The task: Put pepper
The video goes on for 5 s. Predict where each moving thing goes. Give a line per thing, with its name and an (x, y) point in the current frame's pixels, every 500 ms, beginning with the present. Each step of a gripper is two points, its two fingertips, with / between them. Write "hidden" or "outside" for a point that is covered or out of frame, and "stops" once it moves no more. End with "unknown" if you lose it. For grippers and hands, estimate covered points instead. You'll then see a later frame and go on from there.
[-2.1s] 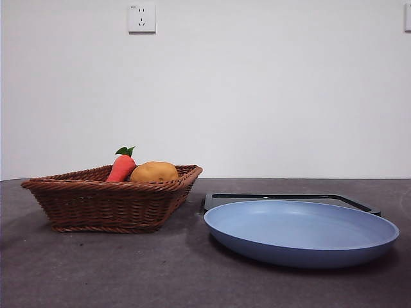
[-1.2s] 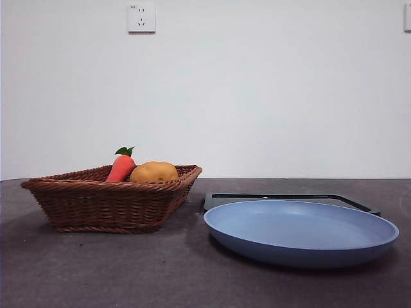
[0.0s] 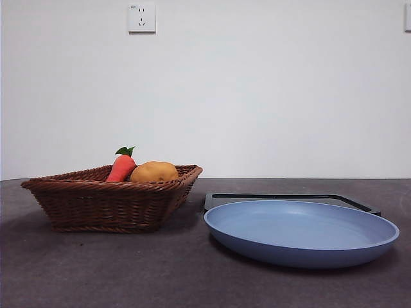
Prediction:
blue plate: (301, 234) (301, 234) (301, 234) (300, 234) (307, 185) (334, 85) (347, 57) (348, 58) (326, 94) (286, 150) (276, 158)
green pepper: hidden hidden hidden hidden hidden hidden hidden hidden (128, 118) (192, 87) (228, 138)
left gripper: outside outside outside outside outside (81, 129)/(110, 120) (91, 190)/(118, 191) (95, 190)/(112, 192) (127, 124)/(137, 126) (190, 94)/(203, 96) (225, 134)/(242, 133)
right gripper: outside (382, 83)/(410, 96) (359, 189)/(394, 201) (354, 218)/(377, 223) (373, 176)/(381, 177) outside outside outside outside (356, 143)/(362, 145) (347, 151)/(353, 154)

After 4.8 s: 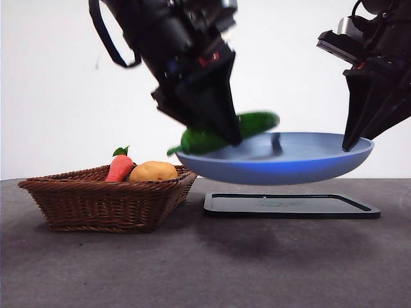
blue plate: (275, 158) (277, 159) (284, 167) (288, 184) (283, 194) stops
green pepper: (225, 133) (232, 144) (247, 159) (261, 178) (263, 189) stops
left gripper: (223, 141)/(238, 143) (228, 127)/(248, 121) outside outside outside outside outside outside outside outside outside
right gripper: (345, 151)/(352, 153) (348, 152)/(355, 154) (355, 160)/(361, 162) (349, 178)/(353, 180) (336, 191)/(341, 194) (340, 129)/(358, 136) outside outside outside outside outside

